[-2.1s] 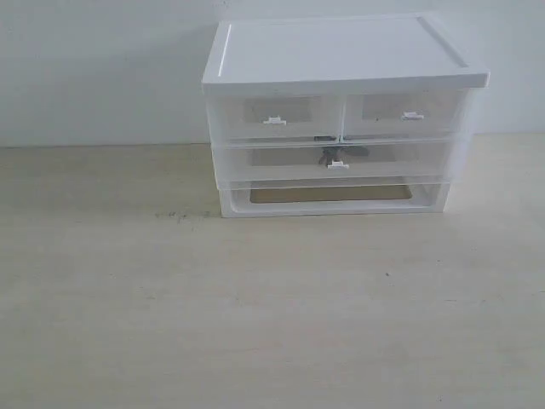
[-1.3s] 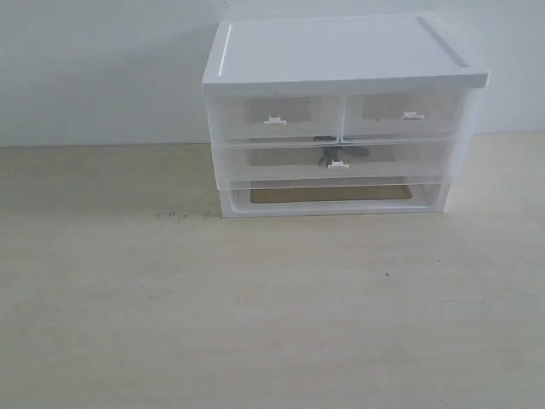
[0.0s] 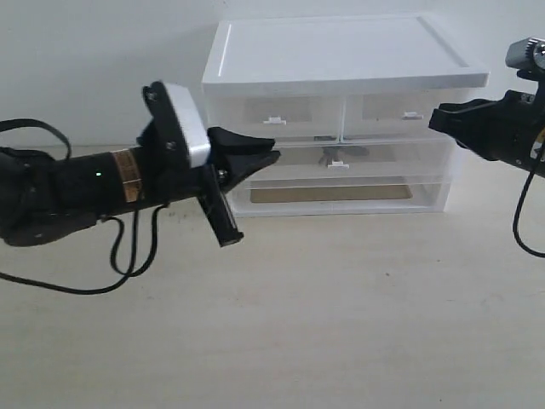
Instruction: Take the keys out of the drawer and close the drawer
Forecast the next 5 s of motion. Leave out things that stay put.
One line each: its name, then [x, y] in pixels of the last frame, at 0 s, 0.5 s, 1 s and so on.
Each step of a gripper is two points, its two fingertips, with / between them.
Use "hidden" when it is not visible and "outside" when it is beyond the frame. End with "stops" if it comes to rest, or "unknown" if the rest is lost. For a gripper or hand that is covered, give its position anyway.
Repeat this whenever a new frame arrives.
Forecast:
bunch of keys with blue tag: [338, 152] [338, 152] [338, 152] [339, 152] [342, 155] [345, 173] [348, 188] [349, 195] stops
wide clear plastic drawer: [336, 153] [336, 153] [336, 153] [337, 153] [340, 157] [346, 176] [350, 193] [352, 201] stops
robot's left gripper: [274, 148]/[277, 155] [341, 148]/[343, 189] [350, 154]/[348, 184] [344, 166]/[343, 172] [353, 171]/[353, 175] [361, 212]/[361, 216] [379, 191]/[380, 229] [372, 143]/[401, 193] [355, 94]/[389, 122] [333, 156]/[361, 176] [341, 166]/[368, 186]

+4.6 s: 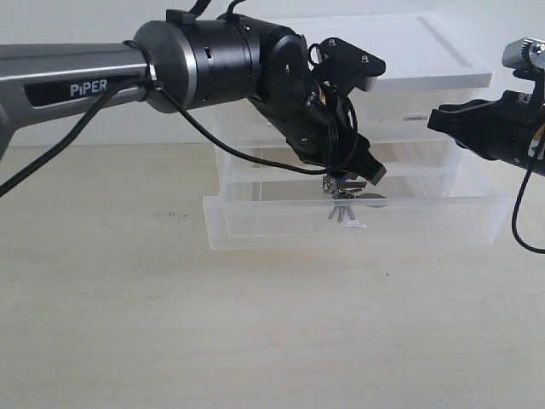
bunch of keys with blue tag: [349, 195] [349, 195] [349, 195] [349, 195] [349, 195] [349, 197] [350, 204] [351, 209] [343, 208] [328, 203] [325, 202]
wide clear plastic drawer: [352, 201] [352, 201] [352, 201] [352, 201] [352, 201] [352, 203] [354, 209] [355, 212] [349, 208] [336, 202] [333, 201]
white plastic drawer cabinet: [341, 117] [341, 117] [341, 117] [341, 117] [341, 117] [341, 117] [342, 120] [341, 123] [338, 120] [328, 117] [325, 117]
robot's left gripper: [338, 157]/[366, 176] [341, 165]/[369, 185] [345, 164]/[370, 187] [374, 161]/[381, 197] [362, 171]/[369, 204] [354, 208]/[355, 212] [359, 216]/[360, 219] [350, 225]/[350, 228] [315, 178]/[316, 180] [280, 118]/[282, 120] [337, 156]/[338, 159]

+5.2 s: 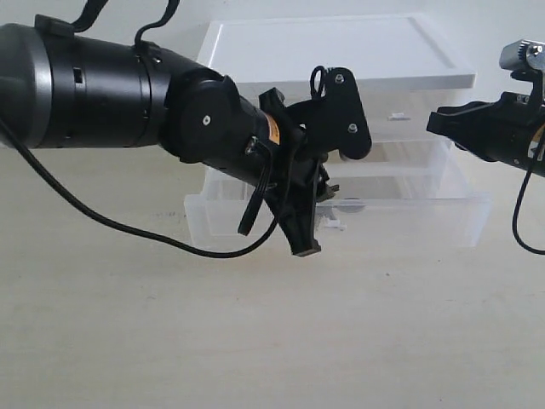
bunch of keys with blue tag: [325, 202] [325, 202] [327, 201] [325, 207] [324, 217] [324, 220] [324, 220] [324, 220] [324, 220] [323, 220] [317, 220]
wide clear plastic drawer: [333, 201] [333, 201] [333, 199] [333, 206] [334, 216] stops
robot's left gripper: [328, 183]/[331, 194] [322, 183]/[336, 240] [338, 203]/[340, 210] [338, 216]/[339, 222] [333, 230]/[334, 236] [336, 219]/[344, 264] [352, 160]/[377, 203] [326, 175]/[356, 199] [321, 193]/[349, 217] [321, 204]/[348, 230] [329, 213]/[331, 215]

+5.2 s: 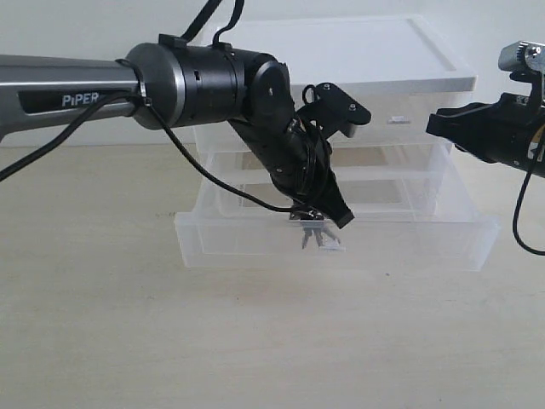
bunch of keys with blue tag: [315, 220] [315, 219] [314, 220] [304, 219] [305, 216] [322, 211] [323, 210] [320, 208] stops
robot's left gripper: [331, 205]/[333, 207] [334, 190]/[340, 198] [303, 196]/[330, 228] [313, 209]/[321, 217] [316, 199]/[318, 202] [343, 162]/[345, 165] [323, 159]/[334, 173] [307, 176]/[339, 209] [314, 190]/[317, 193] [310, 165]/[312, 167] [305, 184]/[344, 220]

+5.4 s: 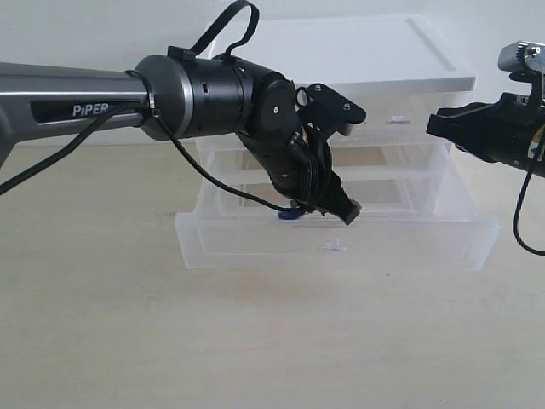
bunch of keys with blue tag: [317, 208] [317, 212] [317, 214] [317, 214] [319, 203] [323, 178] hidden [376, 322] [318, 307] [312, 287] [303, 323]
wide clear plastic drawer: [334, 218] [334, 218] [334, 218] [334, 218] [334, 218] [334, 218] [334, 218] [334, 218] [334, 218] [326, 210] [326, 209]
robot's left gripper: [319, 199]/[338, 216] [338, 193]/[341, 195] [319, 184]/[349, 219] [315, 189]/[344, 221] [326, 189]/[336, 199] [338, 149]/[348, 160] [349, 133]/[360, 147] [374, 266]/[383, 286] [327, 299]/[335, 315] [317, 270]/[326, 283] [310, 247]/[337, 290]

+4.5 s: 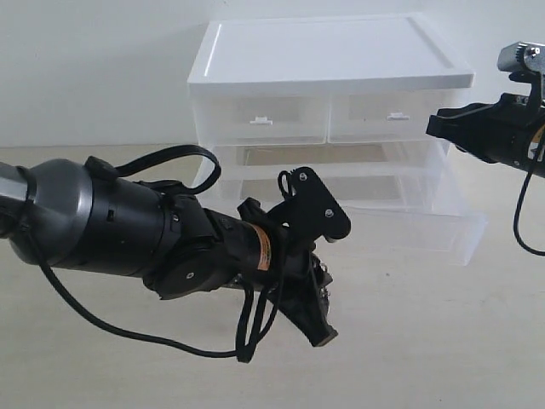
bunch of keys with blue tag: [312, 287] [303, 323] stops
wide clear plastic drawer: [326, 210] [326, 209] [325, 194] [324, 180] [322, 153] stops
robot's left gripper: [317, 270]/[326, 283] [310, 247]/[337, 290] [347, 254]/[349, 258] [335, 210]/[337, 212] [317, 156]/[319, 158] [308, 173]/[310, 175] [326, 202]/[328, 205] [271, 215]/[274, 218] [25, 104]/[28, 108] outside outside
robot's right gripper: [436, 117]/[436, 117] [436, 117]/[436, 117] [437, 117]/[437, 117] [437, 117]/[437, 117] [437, 117]/[437, 117] [437, 117]/[437, 117] [437, 117]/[437, 117] [439, 106]/[439, 106] outside outside outside

